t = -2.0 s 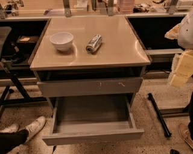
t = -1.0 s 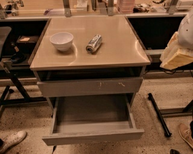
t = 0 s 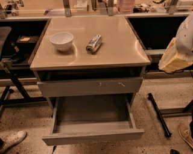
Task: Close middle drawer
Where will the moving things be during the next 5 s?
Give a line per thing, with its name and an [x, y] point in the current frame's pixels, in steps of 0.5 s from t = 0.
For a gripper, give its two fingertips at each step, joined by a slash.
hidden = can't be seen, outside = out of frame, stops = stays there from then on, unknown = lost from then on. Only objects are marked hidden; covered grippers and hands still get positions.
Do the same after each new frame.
gray wooden drawer: [93, 119] [93, 119] [93, 119] [93, 119] [93, 119] [93, 119] [93, 119] [93, 119] [93, 118] [92, 116] [92, 115]
robot gripper: [160, 69]/[159, 65] [143, 94]/[142, 91] [136, 110]/[134, 107] [131, 121]/[130, 118] [127, 135]/[126, 132] [126, 139]/[124, 137] [124, 142]/[123, 140] [122, 144]/[121, 142] [122, 142]/[121, 140] [123, 138]/[121, 136] [123, 135]/[122, 133]

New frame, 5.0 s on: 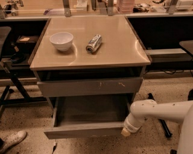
gray wooden drawer: [92, 115] [92, 113] [92, 111] [92, 110] [92, 107] [91, 105] [91, 103] [91, 101] stops
robot gripper: [123, 135]/[122, 133] [123, 133]/[121, 131] [123, 131]/[121, 129] [123, 128]/[122, 126] [124, 124]/[122, 122] [125, 119]/[124, 117] [125, 112]/[124, 110] [124, 110]/[123, 108] [125, 111]/[124, 109] [127, 113]/[126, 110] [127, 110]/[126, 108]

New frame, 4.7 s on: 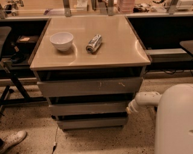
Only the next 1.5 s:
robot gripper: [127, 112]/[126, 109] [127, 109]/[126, 107] [132, 115]/[131, 112] [138, 122]/[136, 119]

